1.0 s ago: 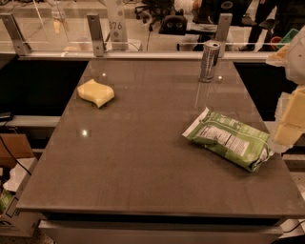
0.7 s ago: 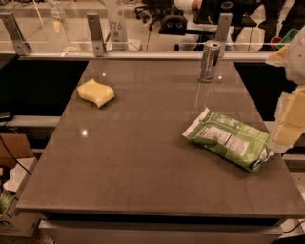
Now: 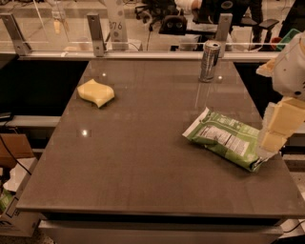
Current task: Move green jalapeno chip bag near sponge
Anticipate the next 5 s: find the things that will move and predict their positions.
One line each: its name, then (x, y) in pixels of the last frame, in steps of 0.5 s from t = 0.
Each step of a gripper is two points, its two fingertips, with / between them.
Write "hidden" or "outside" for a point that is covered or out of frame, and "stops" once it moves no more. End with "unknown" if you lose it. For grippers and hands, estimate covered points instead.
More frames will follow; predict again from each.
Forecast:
green jalapeno chip bag: (232, 140) (232, 140) (232, 140) (232, 140) (232, 140) (231, 138) (226, 134) (217, 126) (202, 113) (183, 102) (164, 95)
robot gripper: (264, 155)/(258, 71) (256, 163)/(254, 83) (252, 170)/(254, 94) (246, 173)/(251, 104) (244, 176)/(249, 111) (241, 168)/(244, 128) (238, 155)/(239, 136) (229, 142)/(231, 132) (214, 128)/(216, 119) (195, 117)/(197, 107) (175, 109)/(178, 100)

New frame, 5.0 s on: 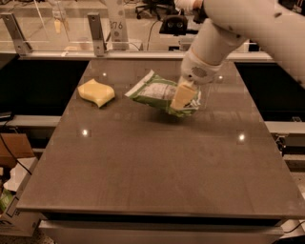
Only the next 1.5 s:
green jalapeno chip bag: (164, 95) (147, 93) (138, 93) (133, 95)
robot gripper: (175, 109)/(178, 100) (157, 105)/(159, 97) (146, 104)/(148, 96) (138, 104)/(140, 95)

